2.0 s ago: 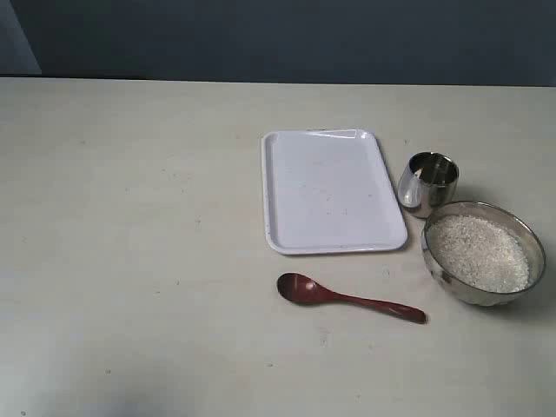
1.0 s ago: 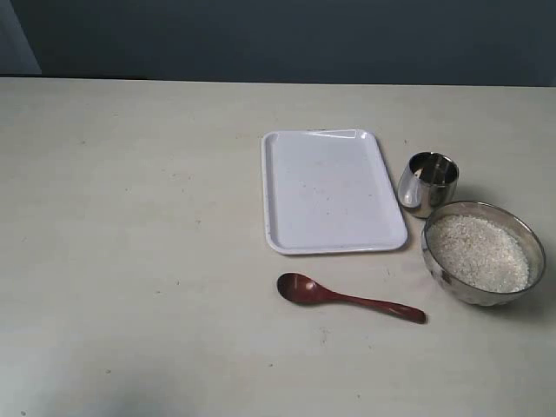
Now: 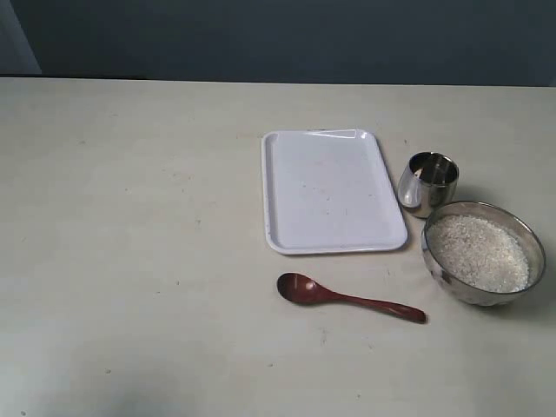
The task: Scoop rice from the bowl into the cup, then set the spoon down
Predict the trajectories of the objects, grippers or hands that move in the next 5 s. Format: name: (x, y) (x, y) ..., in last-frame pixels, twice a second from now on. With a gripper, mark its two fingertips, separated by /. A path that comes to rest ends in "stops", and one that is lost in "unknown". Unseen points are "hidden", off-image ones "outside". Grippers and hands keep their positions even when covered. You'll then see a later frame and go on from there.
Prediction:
dark red wooden spoon: (347, 298) (347, 298) (347, 298) (347, 298) (347, 298) (347, 300) (349, 299) (352, 294) (400, 225) (481, 149) (542, 189)
robot's right gripper: outside outside (402, 227)/(402, 227) (358, 294)/(370, 270) (360, 322)/(372, 299) (377, 332)/(387, 308) (380, 337)/(389, 313) (389, 339)/(394, 326) (424, 270)/(430, 256) (535, 172)/(541, 155) outside

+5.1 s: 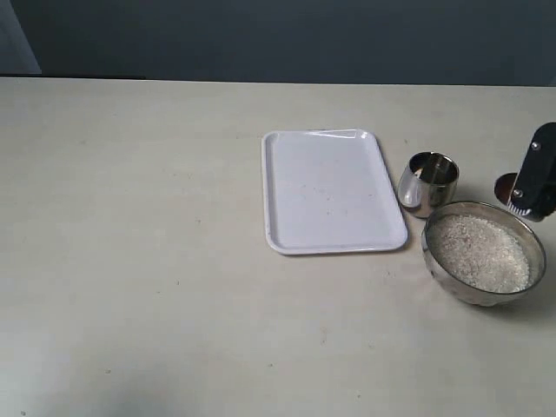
dark red wooden spoon: (553, 203) (521, 237) (524, 234) (515, 240) (505, 249) (500, 252) (495, 254) (489, 256) (490, 253) (492, 248) (494, 248)
robot's right gripper: outside outside outside outside outside outside outside (552, 277)/(551, 261) outside (553, 275)/(554, 260) outside

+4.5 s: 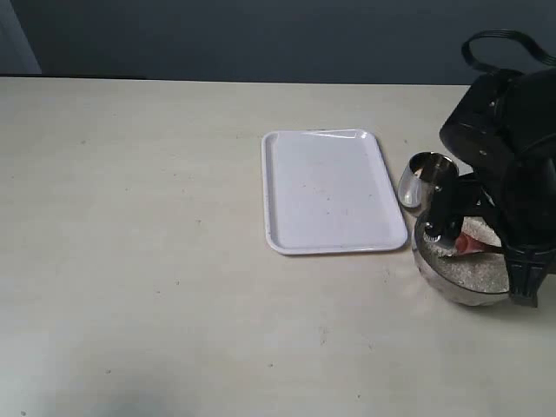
dark red wooden spoon: (492, 248) (494, 248) (498, 247) (510, 240) (506, 206) (502, 184) (497, 167) (495, 171) (506, 165) (495, 159) (494, 155)
robot's right gripper: (553, 275)/(554, 260) outside outside outside outside (553, 221)/outside (549, 199)/(554, 189) (540, 210)/(546, 200) (550, 200)/outside (536, 191)/(542, 180) (532, 183)/(538, 171)

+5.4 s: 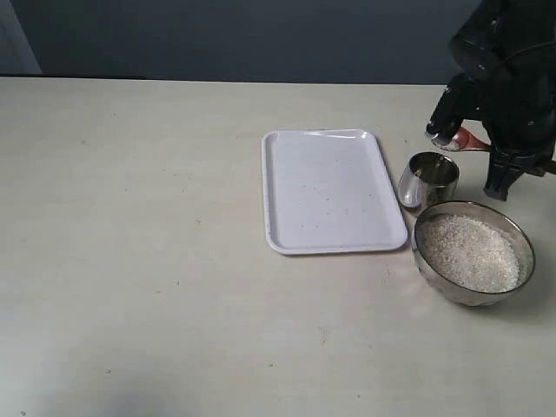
dark red wooden spoon: (493, 151) (486, 149) (486, 146) (481, 153) (478, 152) (472, 149) (435, 127) (398, 106) (363, 121) (338, 154) (335, 172)
robot's right gripper: (539, 178)/(545, 165) (533, 177)/(538, 163) (536, 170)/(541, 156) (537, 172)/(541, 157) (539, 174)/(542, 159) (544, 163)/(547, 148) (546, 178)/(552, 163) (436, 182)/(449, 173) (353, 142)/(366, 137) (346, 195)/(358, 192) (345, 203)/(356, 199)

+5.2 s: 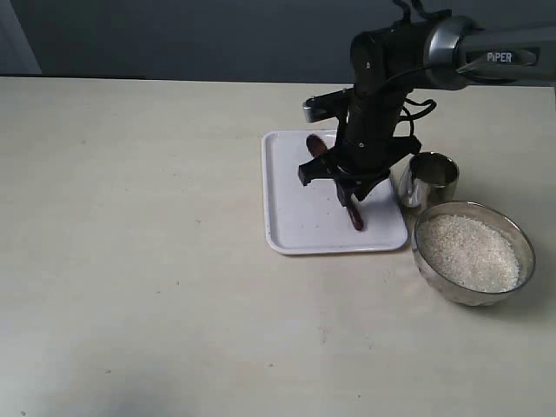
dark red wooden spoon: (334, 179) (323, 183) stops
robot's right gripper: (341, 204)/(357, 199) (348, 179)/(350, 178) (529, 53)/(529, 53) outside outside outside outside outside stops

